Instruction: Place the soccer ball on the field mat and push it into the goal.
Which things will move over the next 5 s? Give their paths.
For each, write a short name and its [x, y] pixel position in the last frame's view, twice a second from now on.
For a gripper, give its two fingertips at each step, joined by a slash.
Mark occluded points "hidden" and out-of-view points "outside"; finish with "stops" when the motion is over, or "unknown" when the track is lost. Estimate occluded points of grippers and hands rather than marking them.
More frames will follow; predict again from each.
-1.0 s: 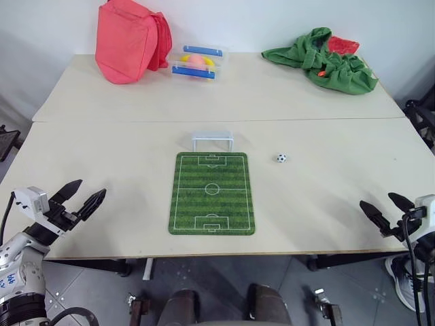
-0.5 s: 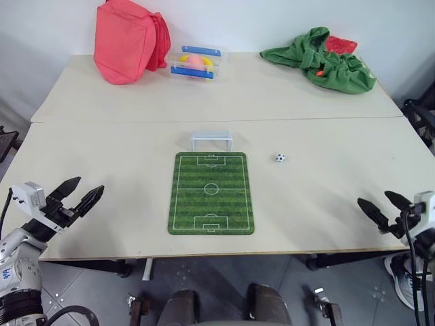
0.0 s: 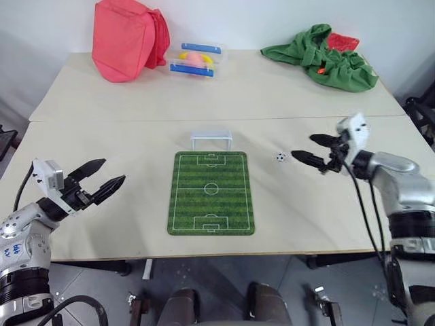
small soccer ball: [280, 158] [280, 158] [277, 158] [233, 186] [207, 218] [205, 220] [204, 222] [203, 223] [203, 219] [202, 210] [200, 201]
left gripper: [106, 160]/[126, 176] [113, 164]/[133, 183] [113, 164]/[133, 183] [124, 187]/[139, 212] [134, 198]/[145, 228] [134, 195]/[145, 224] [133, 191]/[146, 220] [133, 189]/[146, 218] [133, 187]/[146, 215] stops
right gripper: [291, 152]/[309, 137] [264, 164]/[278, 148] [269, 161]/[273, 155] [228, 194]/[227, 182] [204, 226]/[199, 215] [202, 228]/[198, 216] [200, 229]/[197, 218] [201, 232]/[196, 218] [199, 229]/[195, 215] [198, 220]/[195, 210] [196, 211]/[196, 205]

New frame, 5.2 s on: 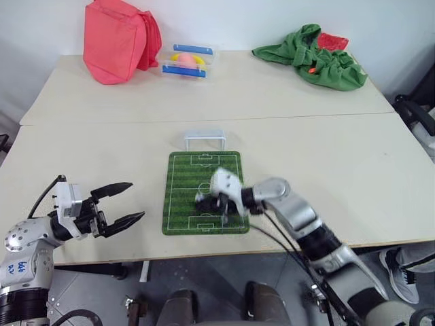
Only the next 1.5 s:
small soccer ball: [200, 198] [203, 144] [207, 145] [207, 147]
left gripper: [133, 183]/[145, 212] [121, 163]/[137, 189] [101, 151]/[120, 172] [84, 153]/[105, 172]
right gripper: [196, 207]/[196, 203] [232, 141]/[233, 135] [275, 170]/[279, 155] [300, 184]/[305, 159]

